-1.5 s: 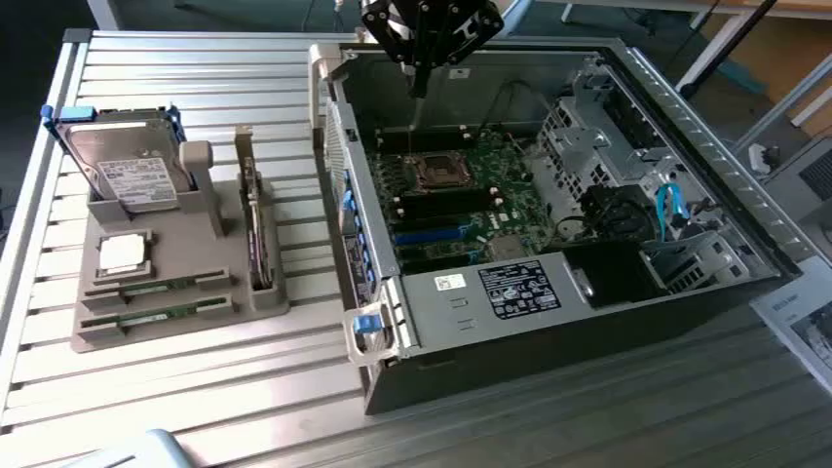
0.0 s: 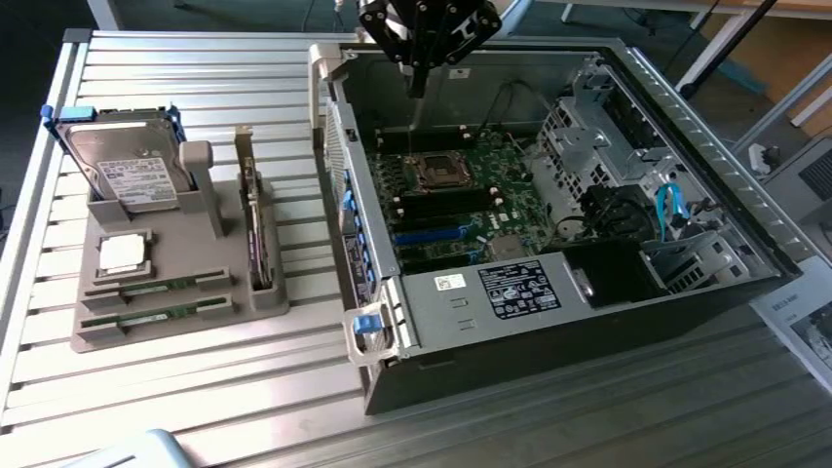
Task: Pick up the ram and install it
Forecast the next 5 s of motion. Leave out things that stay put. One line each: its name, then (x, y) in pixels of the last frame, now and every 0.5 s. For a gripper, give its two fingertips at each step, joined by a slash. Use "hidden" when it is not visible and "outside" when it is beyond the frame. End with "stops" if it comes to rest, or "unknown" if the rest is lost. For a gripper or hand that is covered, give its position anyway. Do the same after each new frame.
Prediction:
black robot gripper: (412, 96)/(420, 96) (396, 97)/(404, 97) (380, 97)/(389, 97) (367, 97)/(375, 97) (361, 97)/(369, 97) (360, 97)/(368, 97) (349, 98)/(357, 98) (337, 99)/(346, 99) (325, 99)/(334, 99) (313, 100)/(322, 100) (299, 101)/(308, 101)

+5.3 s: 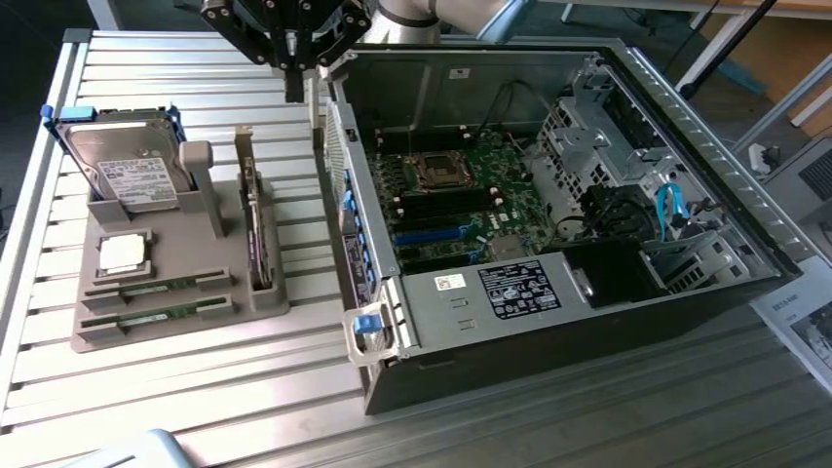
black robot gripper: (290, 101)/(299, 101) (273, 102)/(282, 102) (255, 103)/(265, 103) (237, 104)/(247, 104) (220, 105)/(230, 105) (201, 105)/(212, 105) (187, 106)/(197, 106) (174, 107)/(185, 107) (163, 108)/(174, 108) (152, 108)/(163, 108) (141, 109)/(152, 109)

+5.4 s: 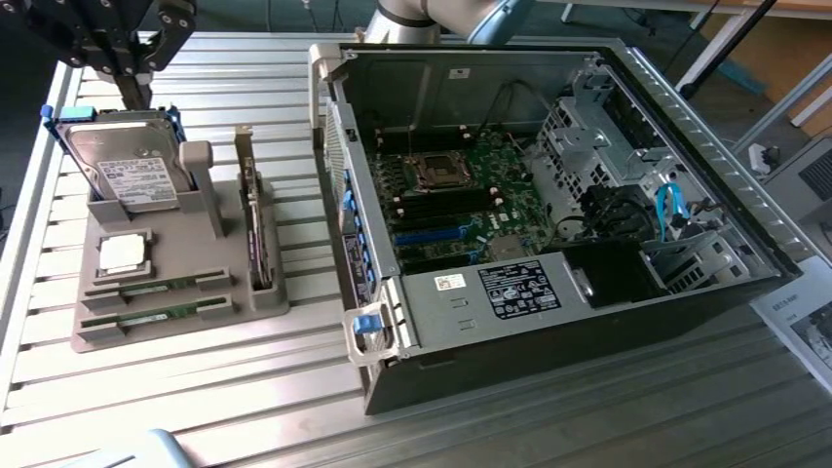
black robot gripper: (133, 109)/(143, 109) (131, 109)/(141, 109) (130, 109)/(140, 109) (130, 110)/(140, 110) (129, 112)/(139, 112) (128, 116)/(138, 116) (127, 121)/(138, 121) (127, 126)/(138, 126) (127, 131)/(137, 131) (126, 136)/(136, 136) (125, 141)/(135, 141)

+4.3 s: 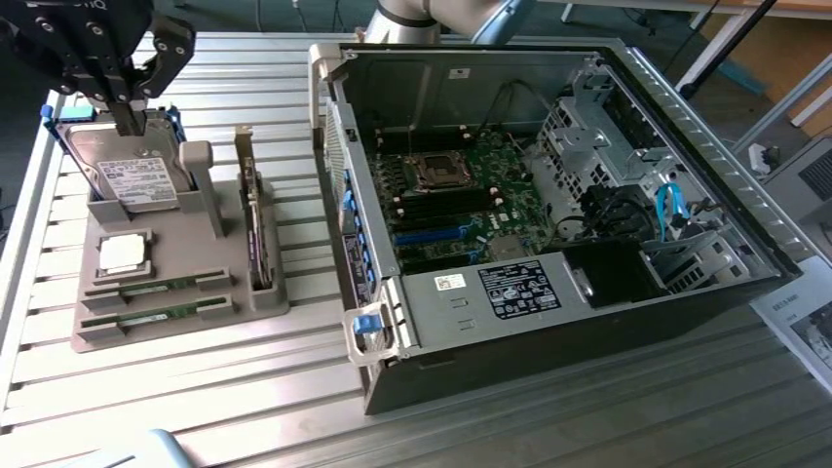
black robot gripper: (126, 134)/(137, 134) (125, 139)/(136, 139) (125, 144)/(135, 144) (124, 149)/(134, 149) (123, 153)/(134, 153) (123, 155)/(134, 155) (122, 159)/(134, 159) (122, 163)/(133, 163) (122, 167)/(133, 167) (121, 172)/(133, 172) (121, 174)/(133, 174)

